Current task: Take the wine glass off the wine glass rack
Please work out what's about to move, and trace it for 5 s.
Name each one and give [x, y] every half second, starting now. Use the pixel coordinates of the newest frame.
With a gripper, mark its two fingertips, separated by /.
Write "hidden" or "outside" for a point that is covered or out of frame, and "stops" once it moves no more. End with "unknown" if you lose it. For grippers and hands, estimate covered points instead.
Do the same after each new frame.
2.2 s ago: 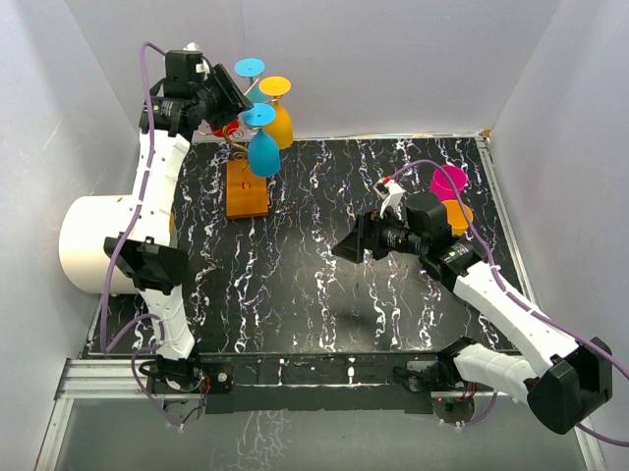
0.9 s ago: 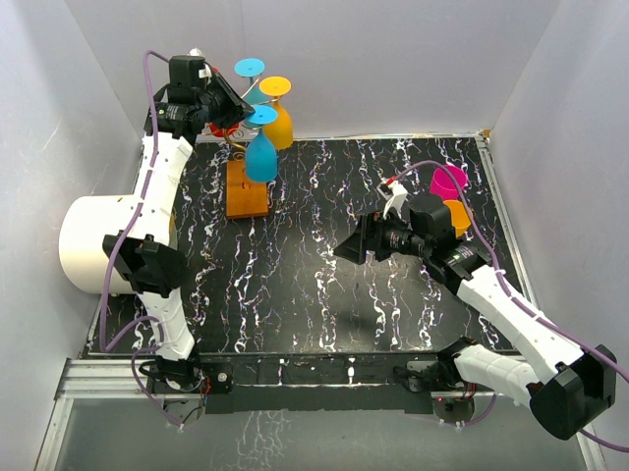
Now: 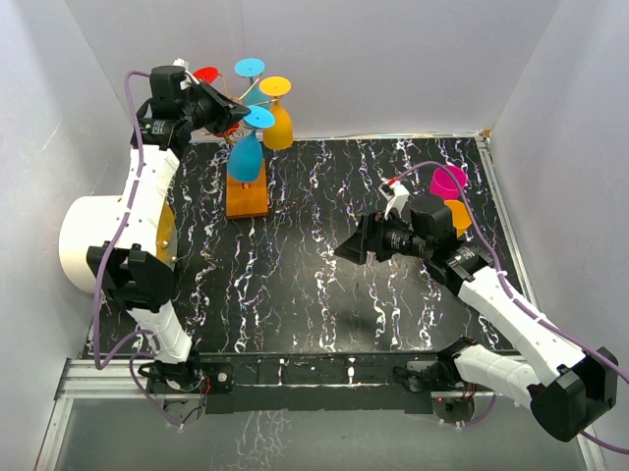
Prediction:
blue plastic wine glass: [250, 144] [241, 144] [238, 138] [248, 135] [268, 128] [287, 147] [294, 165] [297, 178] [325, 180] [364, 206] [389, 216]
robot's left gripper: [247, 111]/[248, 110] [238, 113]/[238, 112] [229, 103]/[229, 102] [245, 102]/[245, 102] [262, 95]/[262, 94] [280, 124]/[280, 124] [262, 138]/[262, 137] [252, 149]/[252, 148] [267, 179]/[247, 161] [250, 217]/[259, 198] [236, 220]/[252, 203]
robot's right gripper: [336, 250]/[355, 244] [336, 250]/[355, 244] [335, 250]/[356, 243] [336, 249]/[358, 242] [336, 246]/[358, 240] [331, 226]/[349, 225] [328, 186]/[329, 188] [322, 190]/[319, 190] [350, 185]/[350, 184] [367, 206]/[367, 206] [381, 226]/[382, 226]

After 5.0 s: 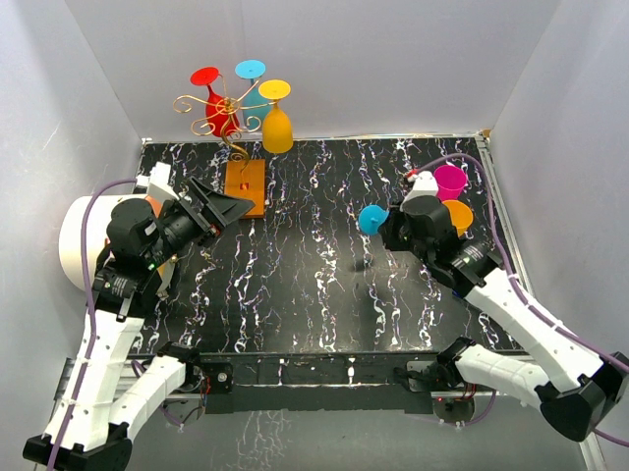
blue plastic wine glass: [388, 217] [396, 210] [404, 202] [405, 197] [406, 202] stops
robot's left gripper: [236, 219]/[252, 202] [235, 226]/[253, 210] [238, 229]/[254, 214] [236, 232]/[252, 217] [235, 231]/[251, 216] [234, 233]/[251, 217] [220, 222]/[244, 205] [221, 172]/[248, 149] [237, 142]/[251, 121] [238, 131]/[245, 117] [240, 127]/[243, 121]
robot's right gripper: [381, 228]/[381, 228] [385, 220]/[386, 220] [403, 203]/[404, 203] [394, 200]/[395, 200] [397, 201]/[400, 201] [387, 193]/[402, 193] [367, 183]/[396, 183] [336, 219]/[356, 215] [317, 231]/[339, 219] [332, 217]/[358, 202] [332, 217]/[359, 203]

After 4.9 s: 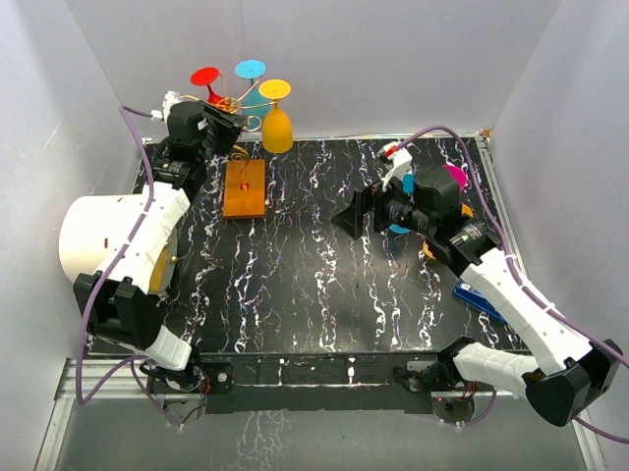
yellow plastic wine glass: [276, 117] [277, 116] [275, 119] [274, 131] [273, 139] stops
gold wire rack with wooden base: [231, 150] [233, 150] [231, 151] [229, 158] [228, 163] stops
red plastic wine glass: [215, 102] [215, 102] [215, 102] [220, 108] [221, 113] stops
light blue plastic wine glass: [254, 95] [254, 95] [254, 96] [259, 106] [259, 111] stops
robot's left gripper: [239, 127]/[243, 118] [240, 127]/[242, 122] [237, 129]/[238, 126] [229, 137]/[230, 135] [219, 150]/[220, 147] [218, 156]/[220, 147] [213, 187]/[230, 166] [207, 212]/[230, 196] [206, 226]/[228, 211] [206, 234]/[228, 219] [204, 239]/[226, 222]
robot's right gripper: [332, 217]/[359, 202] [332, 219]/[359, 204] [332, 220]/[358, 206] [331, 220]/[357, 206] [329, 223]/[354, 210] [325, 221]/[349, 210] [295, 168]/[316, 176] [289, 120]/[302, 141] [285, 103]/[290, 118] [284, 109]/[285, 113] [286, 112]/[286, 112]

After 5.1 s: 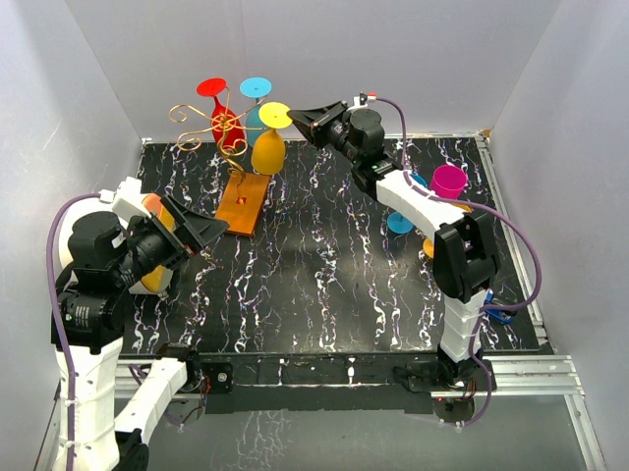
yellow plastic wine glass: [271, 139] [268, 135] [260, 132] [258, 129] [266, 129] [295, 132] [310, 158] [288, 225] [274, 248] [268, 251] [272, 258]
robot's left gripper: [204, 239]/[226, 222] [204, 239]/[226, 221] [204, 239]/[226, 221] [203, 240]/[226, 223] [203, 241]/[225, 223] [202, 241]/[225, 223] [207, 239]/[229, 222] [244, 245]/[254, 224] [259, 238]/[263, 227] [266, 239]/[267, 237] [268, 233]/[268, 233]
robot's right gripper: [290, 113]/[291, 113] [286, 109]/[286, 110] [274, 107]/[274, 108] [273, 103]/[273, 103] [280, 101]/[280, 102] [311, 103]/[311, 104] [313, 151]/[314, 151] [292, 232]/[292, 232] [280, 229]/[280, 229] [278, 229]/[278, 229] [300, 222]/[303, 222]

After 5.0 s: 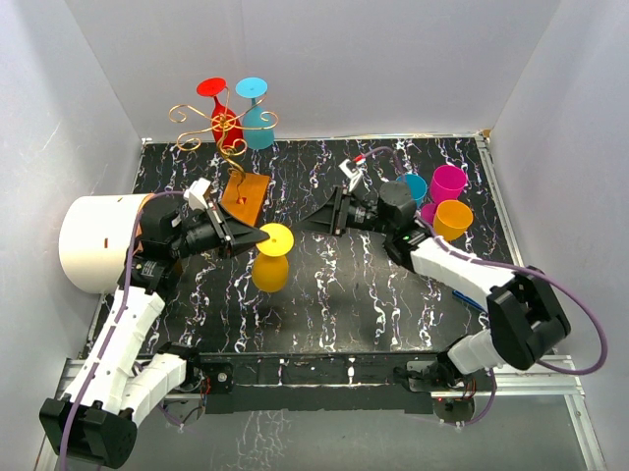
yellow plastic wine glass: [272, 258] [281, 217] [279, 202] [276, 205] [283, 207] [322, 232] [376, 237] [408, 236] stops
robot's left gripper: [268, 235]/[268, 235] [263, 203]/[263, 202] [248, 187]/[247, 186] [233, 195]/[232, 194] [242, 198]/[226, 192] [249, 228]/[238, 209] [230, 246]/[239, 221] [224, 249]/[237, 226] [216, 249]/[233, 227] [214, 246]/[234, 224] [186, 194]/[219, 174]
robot's right gripper: [295, 224]/[298, 225] [312, 239]/[318, 238] [313, 218]/[308, 216] [319, 204]/[314, 205] [322, 207]/[322, 207] [322, 212]/[322, 212] [373, 248]/[374, 248] [393, 235]/[393, 235] [397, 229]/[400, 229] [364, 205]/[398, 200] [335, 232]/[357, 223]

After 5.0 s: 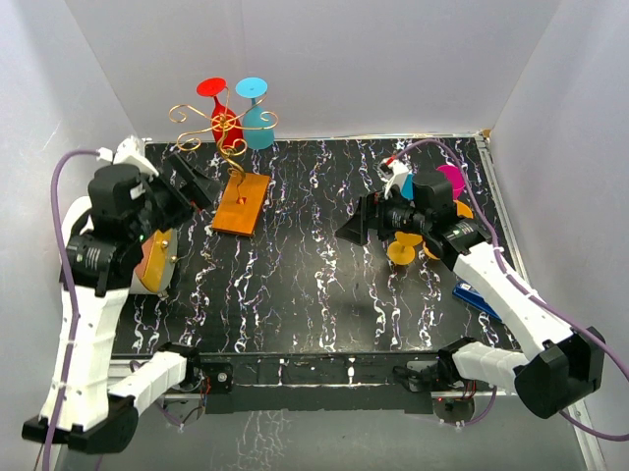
gold wire rack with wooden base: [227, 164] [227, 164] [227, 164] [229, 164] [228, 167] [225, 177] [222, 192] [220, 200] stops
red plastic wine glass: [220, 114] [220, 114] [220, 114] [220, 114] [219, 116] [218, 126] [217, 139] [215, 146] stops
light blue plastic wine glass: [255, 114] [255, 114] [255, 114] [255, 114] [255, 115] [254, 125] [255, 139] [252, 146] stops
robot's left gripper: [189, 204]/[220, 184] [195, 161]/[224, 141] [223, 162]/[233, 144] [232, 150]/[235, 142] [234, 150]/[235, 147] [231, 159]/[231, 156] [226, 178]/[227, 175] [223, 195]/[224, 190] [199, 228]/[212, 200] [162, 159]/[198, 136] [149, 117]/[184, 98]

